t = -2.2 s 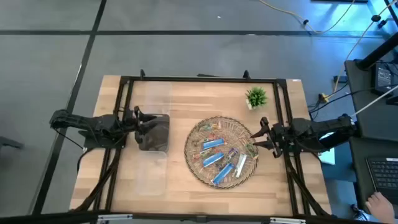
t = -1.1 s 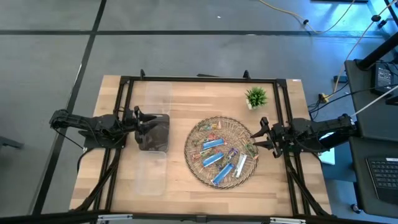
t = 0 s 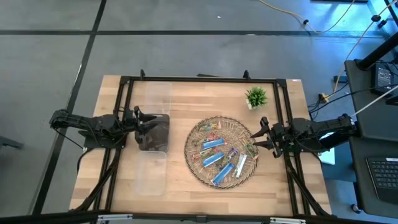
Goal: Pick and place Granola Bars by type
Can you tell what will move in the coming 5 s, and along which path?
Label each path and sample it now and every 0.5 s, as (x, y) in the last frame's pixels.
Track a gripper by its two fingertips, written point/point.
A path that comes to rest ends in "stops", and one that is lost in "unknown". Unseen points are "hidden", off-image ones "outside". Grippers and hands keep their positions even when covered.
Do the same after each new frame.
robot's left gripper: (157, 117)/(158, 124) (157, 117)/(158, 124) (156, 116)/(157, 122) (156, 115)/(157, 121) (154, 110)/(155, 116) (151, 106)/(153, 113) (159, 102)/(161, 109) (192, 100)/(194, 107) (212, 116)/(212, 122) (208, 123)/(209, 129) (206, 124)/(206, 130)
robot's right gripper: (253, 143)/(251, 137) (251, 136)/(250, 129) (251, 127)/(250, 122) (251, 126)/(251, 120) (251, 121)/(252, 115) (247, 120)/(250, 115) stops

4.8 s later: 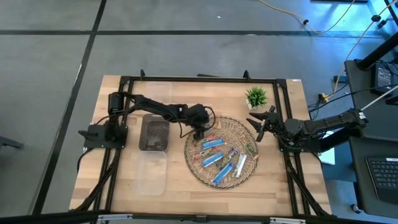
green and tan granola bar: (210, 127) (210, 126) (208, 119) (191, 100) (170, 88) hidden (159, 103) stops
robot's left gripper: (206, 124)/(207, 130) (206, 125)/(206, 129) (206, 124)/(206, 126) (187, 95)/(188, 97) (164, 97)/(166, 98) (159, 97)/(161, 97) (159, 96)/(162, 98) (186, 88)/(189, 92) (200, 111)/(201, 118) (203, 136)/(203, 143) (200, 139)/(201, 145)

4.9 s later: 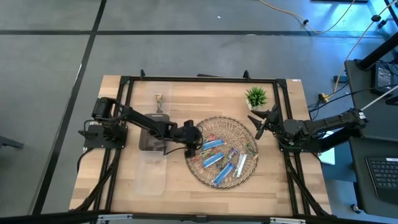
red granola bar: (205, 139) (205, 139) (207, 134) (189, 126) (164, 123) (157, 129) (156, 131) (156, 131) (156, 131) hidden hidden
robot's left gripper: (201, 138)/(201, 144) (200, 140)/(200, 144) (201, 139)/(201, 141) (188, 120)/(189, 123) (163, 129)/(165, 131) (157, 132)/(159, 133) (156, 131)/(158, 132) (156, 129)/(160, 131) (161, 129)/(166, 134) (163, 130)/(167, 134) (165, 129)/(169, 135)
robot's right gripper: (248, 116)/(251, 111) (248, 116)/(251, 111) (248, 116)/(251, 111) (248, 116)/(251, 111) (248, 116)/(251, 111) (248, 116)/(251, 111) (248, 116)/(251, 111) (249, 113)/(252, 109) (239, 129)/(240, 122) (224, 161)/(222, 154) (223, 180)/(219, 172)

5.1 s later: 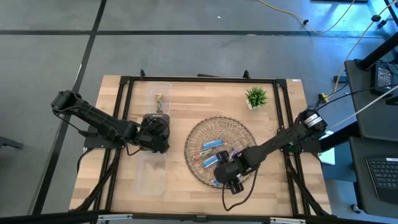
blue and purple granola bar: (223, 174) (223, 174) hidden hidden (214, 167) (198, 154) (190, 150) (185, 150) (184, 150) stops
robot's left gripper: (165, 129)/(169, 135) (166, 129)/(170, 135) (166, 129)/(170, 135) (166, 130)/(170, 135) (176, 132)/(178, 139) (191, 143)/(189, 152) (191, 146)/(189, 154) (190, 148)/(188, 157) stops
robot's right gripper: (223, 181)/(220, 172) (223, 181)/(218, 172) (223, 178)/(219, 171) (222, 176)/(220, 173) (211, 168)/(210, 165) (192, 154)/(191, 149) (181, 155)/(180, 150) stops

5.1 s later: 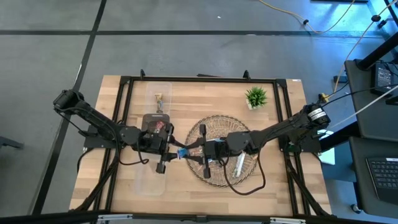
blue and purple granola bar: (182, 152) (180, 154) (164, 169) (156, 167) (154, 167) (153, 169) stops
blue and red granola bar: (213, 142) (213, 142) (213, 142) (213, 142) (213, 142) (213, 142) (213, 142) (212, 141) (208, 132) (200, 125) (193, 128)
robot's left gripper: (189, 148)/(188, 154) (185, 153)/(184, 158) (168, 169)/(167, 172) (157, 163)/(158, 166) (154, 168)/(155, 171) (154, 168)/(156, 171) (154, 169)/(157, 174) (162, 172)/(163, 177) (173, 160)/(174, 166) (187, 137)/(188, 145) (191, 129)/(192, 137)
robot's right gripper: (181, 157)/(180, 150) (196, 157)/(195, 145) (208, 151)/(209, 140) (205, 145)/(207, 135) (210, 144)/(211, 135) (214, 142)/(214, 133) (217, 146)/(216, 137) (216, 146)/(216, 140) (217, 140)/(217, 137) (200, 128)/(201, 124) (193, 134)/(193, 130)

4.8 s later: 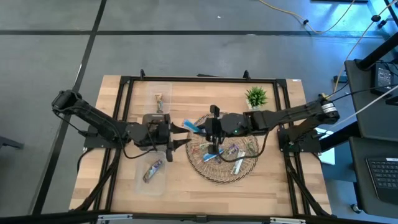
blue and red granola bar: (193, 128) (193, 128) (192, 130) (191, 132) (188, 133) (176, 133) (162, 133) (158, 132) (158, 131) (162, 132) (163, 133)
robot's left gripper: (191, 131)/(191, 139) (190, 127)/(192, 135) (191, 128)/(192, 136) (191, 129)/(192, 133) (191, 130)/(192, 134) (180, 128)/(181, 131) (163, 131)/(165, 133) (158, 133)/(160, 135) stops
robot's right gripper: (194, 132)/(194, 128) (193, 134)/(193, 130) (191, 137)/(192, 133) (191, 137)/(192, 133) (193, 143)/(193, 136) (206, 144)/(207, 130) (206, 143)/(207, 131) (207, 147)/(209, 136) (205, 151)/(206, 139) (207, 151)/(207, 141) (208, 150)/(209, 142)

